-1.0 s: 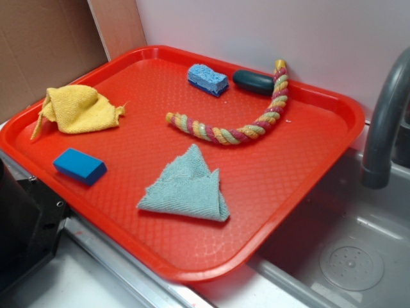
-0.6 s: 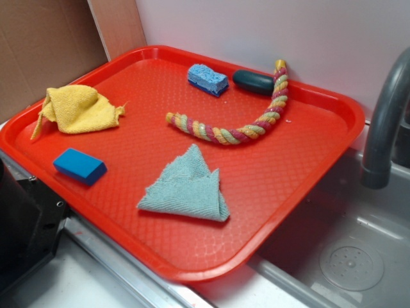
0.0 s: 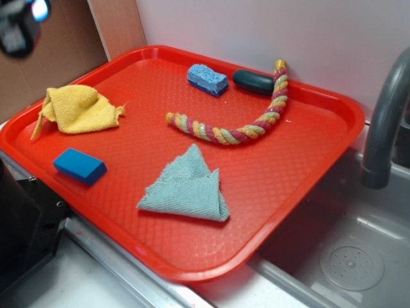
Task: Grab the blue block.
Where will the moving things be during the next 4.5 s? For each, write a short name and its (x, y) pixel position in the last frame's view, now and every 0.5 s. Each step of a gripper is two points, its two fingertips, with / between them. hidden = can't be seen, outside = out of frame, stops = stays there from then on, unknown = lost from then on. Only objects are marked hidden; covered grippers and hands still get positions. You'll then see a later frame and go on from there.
blue block: (79, 166) (79, 166) (79, 166) (79, 166) (79, 166) (83, 159) (83, 155) (74, 151) (42, 135) (28, 46)
robot's right gripper: (50, 21)/(40, 48) (59, 40)/(41, 71) (56, 64)/(35, 97) (64, 112)/(42, 144) (78, 133)/(58, 165) (83, 152)/(64, 182) (98, 144)/(86, 172) (92, 150)/(87, 170) (53, 124)/(50, 145) (47, 22)/(57, 35)

